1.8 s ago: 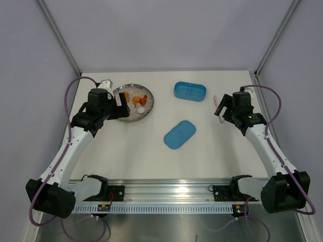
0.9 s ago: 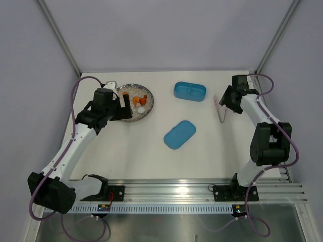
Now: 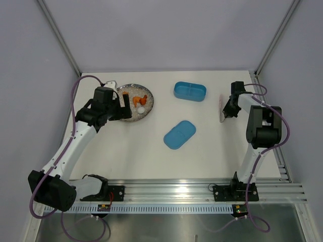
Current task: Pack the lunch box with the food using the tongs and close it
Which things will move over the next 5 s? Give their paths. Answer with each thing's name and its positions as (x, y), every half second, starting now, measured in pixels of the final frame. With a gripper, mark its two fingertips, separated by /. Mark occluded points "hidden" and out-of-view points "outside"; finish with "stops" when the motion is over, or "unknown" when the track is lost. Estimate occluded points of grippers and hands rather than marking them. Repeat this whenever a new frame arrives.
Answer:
pink-tipped metal tongs: (223, 108) (189, 112) (166, 117) (154, 130) (149, 140) stops
blue lunch box: (190, 91) (190, 91) (190, 91) (190, 91) (190, 91) (190, 91) (190, 91) (190, 91) (189, 92) (180, 96) (173, 101)
robot's left gripper: (113, 114)/(131, 112) (108, 113)/(126, 111) (104, 112)/(123, 108) (103, 114)/(122, 110) (103, 114)/(122, 110) (104, 117)/(123, 113) (114, 127)/(132, 122) (112, 127)/(130, 122) (108, 126)/(127, 122) stops
robot's right gripper: (226, 116)/(226, 116) (197, 115)/(197, 115) (169, 124)/(169, 124) (155, 140)/(155, 140) (150, 146)/(157, 145) (165, 116)/(173, 117) (198, 94)/(208, 99) (204, 91)/(210, 94) (204, 99)/(205, 100) (194, 104)/(194, 104) (185, 105)/(191, 108)

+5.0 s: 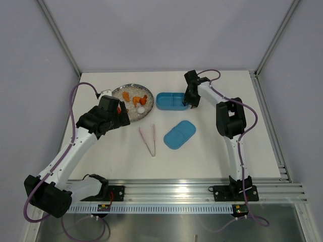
pink-tipped metal tongs: (149, 140) (149, 140) (149, 140) (149, 140) (149, 140) (147, 140) (146, 140) (146, 140) (144, 140) (141, 136) (142, 129)
robot's left gripper: (107, 125)/(126, 120) (108, 126)/(127, 121) (117, 131)/(135, 126) (140, 147)/(157, 144) (144, 150)/(156, 149) (144, 149)/(152, 148) (137, 149)/(152, 149) (140, 146)/(150, 145) (144, 145)/(148, 145) (142, 138)/(145, 138) (138, 132)/(142, 132)
robot's right gripper: (185, 106)/(192, 108) (183, 107)/(190, 110) (180, 97)/(194, 103) (194, 97)/(209, 104) (196, 100)/(211, 106) (195, 100)/(210, 107) (195, 100)/(210, 107) (194, 102)/(210, 109) stops

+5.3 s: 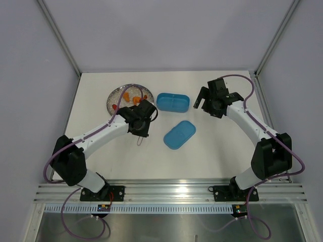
pink-tipped metal tongs: (144, 129) (150, 131) (151, 130) (152, 129) (152, 129) (150, 129) (148, 126) (143, 117) (133, 107) (131, 108) (131, 111)
robot's left gripper: (141, 134)/(145, 135) (148, 136)/(151, 137) (146, 134)/(157, 135) (142, 134)/(157, 135) (145, 133)/(157, 133) (146, 134)/(155, 134) (147, 136)/(148, 136) (142, 121)/(143, 122) (132, 113)/(133, 113) (129, 116)/(130, 116) (130, 120)/(132, 120)

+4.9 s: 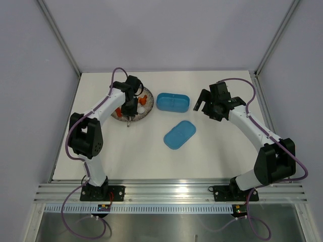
pink-tipped metal tongs: (131, 110) (131, 112) (131, 112) (130, 109) (130, 103) (132, 103) (132, 105) (133, 107) (133, 107) (131, 103) (131, 102)
robot's left gripper: (130, 119)/(132, 119) (130, 122)/(132, 122) (129, 122)/(133, 122) (128, 120)/(132, 120) (128, 108)/(132, 108) (130, 112)/(133, 112) (131, 114)/(134, 114) (131, 115)/(135, 115) (131, 116)/(135, 115) (129, 110)/(132, 109) (130, 110)/(133, 110)

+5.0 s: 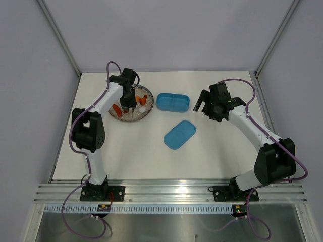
pink-tipped metal tongs: (131, 102) (131, 105) (131, 107) (132, 107) (130, 105) (129, 102) (130, 99) (138, 97) (154, 95) (158, 103) (159, 106)
orange toy shrimp: (136, 101) (136, 101) (136, 100) (136, 99) (135, 97) (134, 96) (136, 92) (145, 87) (163, 86) (166, 94) (166, 100)
robot's left gripper: (130, 111)/(133, 110) (130, 114)/(134, 113) (129, 115)/(134, 115) (132, 115)/(133, 115) (131, 112)/(131, 112) (129, 110)/(130, 109) (130, 107)/(130, 107) (137, 103)/(138, 103) (154, 103)/(154, 103) (158, 107)/(158, 107) (156, 110)/(161, 110)

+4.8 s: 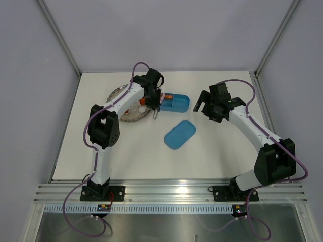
pink-tipped metal tongs: (159, 105) (159, 107) (159, 106) (158, 107) (158, 107) (158, 106) (157, 101) (143, 99) (127, 106) (119, 111) (120, 111)
orange toy shrimp: (167, 97) (166, 104) stops
robot's left gripper: (157, 110)/(159, 110) (155, 111)/(161, 111) (156, 110)/(159, 110) (156, 110)/(159, 111) (156, 112)/(159, 112) (157, 110)/(160, 111) (155, 106)/(158, 106) (148, 102)/(151, 102) (120, 115)/(123, 115) (117, 118)/(120, 117) (117, 119)/(121, 118)

